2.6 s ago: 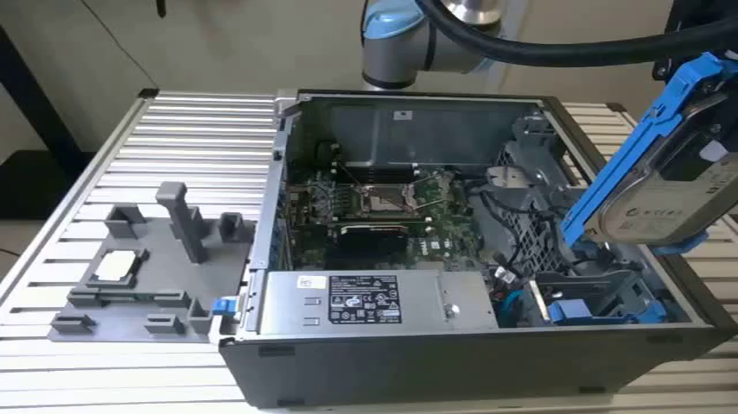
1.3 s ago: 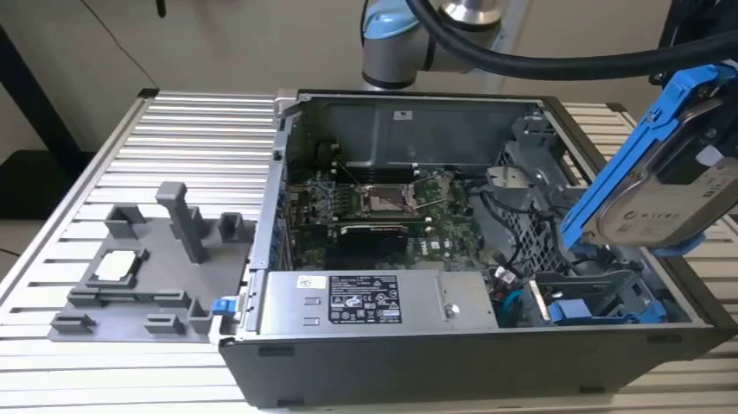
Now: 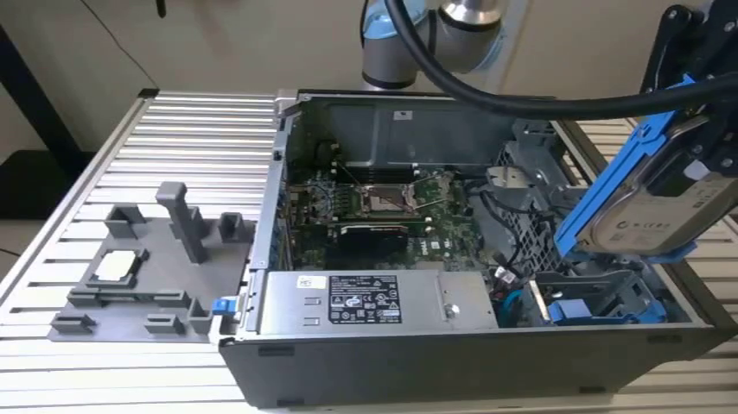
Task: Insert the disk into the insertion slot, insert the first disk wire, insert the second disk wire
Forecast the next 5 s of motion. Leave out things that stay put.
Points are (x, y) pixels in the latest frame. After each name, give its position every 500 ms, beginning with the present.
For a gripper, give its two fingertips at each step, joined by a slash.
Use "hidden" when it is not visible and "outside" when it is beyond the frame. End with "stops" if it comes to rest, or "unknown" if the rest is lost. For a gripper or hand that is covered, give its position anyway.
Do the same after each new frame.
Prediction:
hard disk in blue caddy: (668, 181) (662, 186) (658, 192) (654, 197) (650, 201) (648, 205) (646, 208) (643, 211) (641, 214) (639, 217) (636, 221)
gripper: (642, 170)/(661, 191) (637, 176)/(655, 198) (633, 181)/(651, 203) (630, 186)/(647, 207) (627, 189)/(644, 211) (625, 193)/(642, 214) (623, 195)/(639, 217) (621, 198)/(637, 220) (620, 202)/(636, 223) (619, 205)/(635, 227) (618, 208)/(633, 230)

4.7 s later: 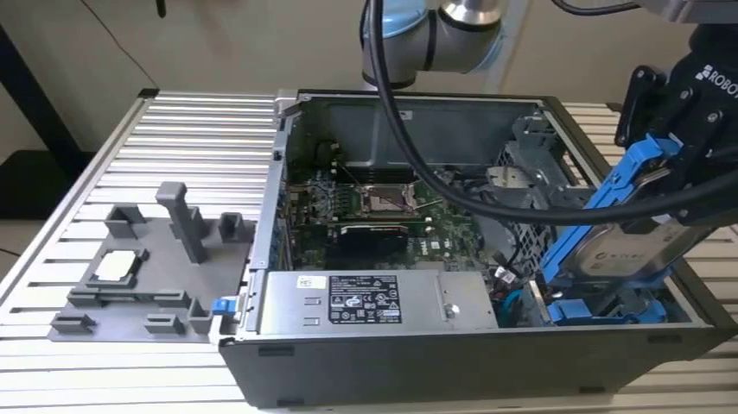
hard disk in blue caddy: (638, 219) (635, 222) (633, 224) (630, 228) (627, 231) (625, 234) (623, 237) (620, 240) (618, 243) (616, 246) (613, 251)
gripper: (618, 206)/(634, 228) (617, 209)/(633, 231) (615, 212)/(630, 234) (613, 216)/(629, 237) (612, 219)/(627, 240) (613, 220)/(628, 242) (610, 223)/(625, 244) (608, 225)/(622, 246) (605, 230)/(619, 251) (603, 233)/(618, 254) (598, 240)/(612, 260)

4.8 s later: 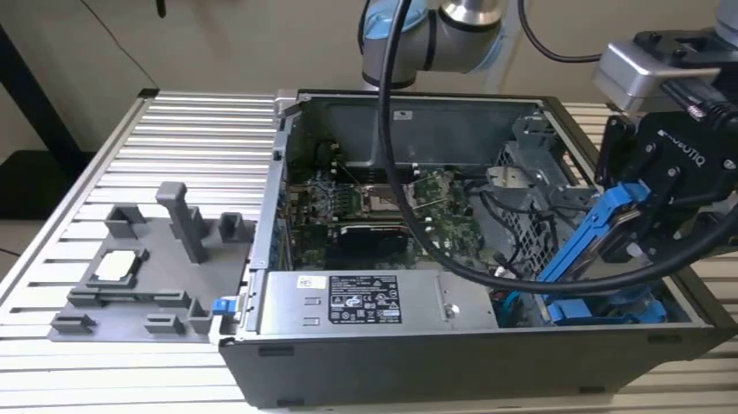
hard disk in blue caddy: (615, 248) (610, 254) (607, 259) (603, 265) (600, 269) (597, 273) (595, 276) (591, 282) (582, 295) (579, 300) (579, 300)
gripper: (600, 237)/(614, 258) (596, 243)/(609, 264) (591, 249)/(604, 270) (587, 255)/(599, 275) (582, 260)/(595, 281) (579, 266)/(591, 286) (578, 266)/(590, 287) (576, 263)/(592, 290) (582, 255)/(599, 283) (593, 240)/(611, 269) (599, 233)/(618, 261)

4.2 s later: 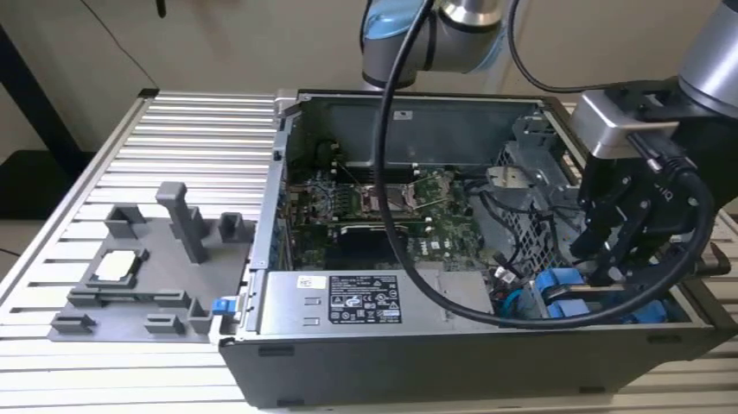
gripper: (586, 249)/(604, 277) (597, 236)/(615, 264) (600, 232)/(619, 260) (601, 224)/(619, 252) (599, 217)/(616, 245) (597, 213)/(614, 241) (602, 211)/(619, 239) (607, 211)/(625, 239) (618, 211)/(636, 238) stops

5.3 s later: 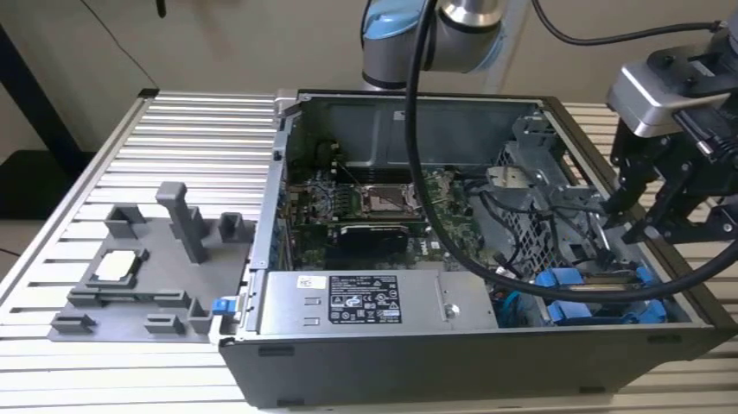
gripper: (615, 207)/(634, 235) (613, 206)/(632, 233) (612, 204)/(631, 231) (613, 204)/(632, 231) (615, 207)/(630, 229) (619, 214)/(625, 222) (619, 214)/(625, 222) (620, 215)/(625, 223) (621, 219)/(626, 227) (623, 225)/(629, 233) (625, 231)/(631, 239)

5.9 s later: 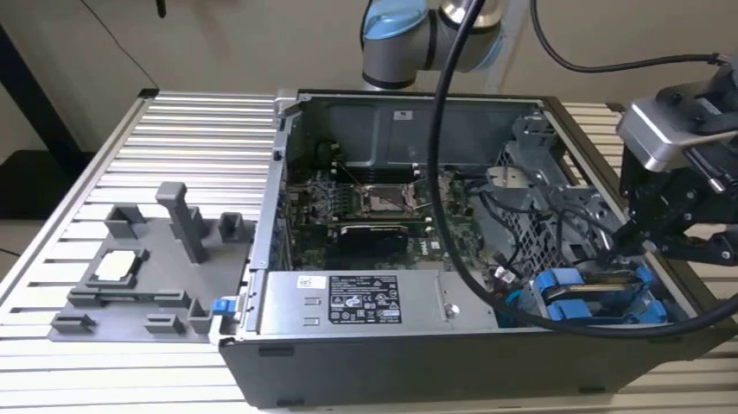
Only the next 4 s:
gripper: (626, 240)/(632, 248) (628, 244)/(633, 252) (628, 248)/(633, 256) (628, 251)/(633, 259) (627, 254)/(631, 262) stops

